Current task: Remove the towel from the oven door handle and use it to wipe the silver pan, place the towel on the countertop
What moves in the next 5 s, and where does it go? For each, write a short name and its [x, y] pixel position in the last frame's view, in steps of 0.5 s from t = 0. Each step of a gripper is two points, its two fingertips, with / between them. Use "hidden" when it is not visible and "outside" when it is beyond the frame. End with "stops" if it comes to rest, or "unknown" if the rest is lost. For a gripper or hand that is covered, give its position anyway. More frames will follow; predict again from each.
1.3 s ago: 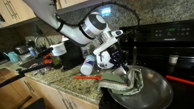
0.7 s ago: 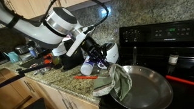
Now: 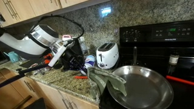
green patterned towel: [104, 82] [96, 83] [88, 84] [85, 84] [86, 84] [87, 85] [87, 87] [84, 87] stops
gripper: [87, 72]/[87, 72] [78, 72]/[78, 73] [71, 72]/[71, 73] [70, 71]/[70, 71] [70, 71]/[70, 71] [79, 73]/[78, 74] [86, 73]/[78, 77] [88, 73]/[75, 79] [91, 82]/[76, 88] [100, 87]/[84, 92] [101, 83]/[86, 86]

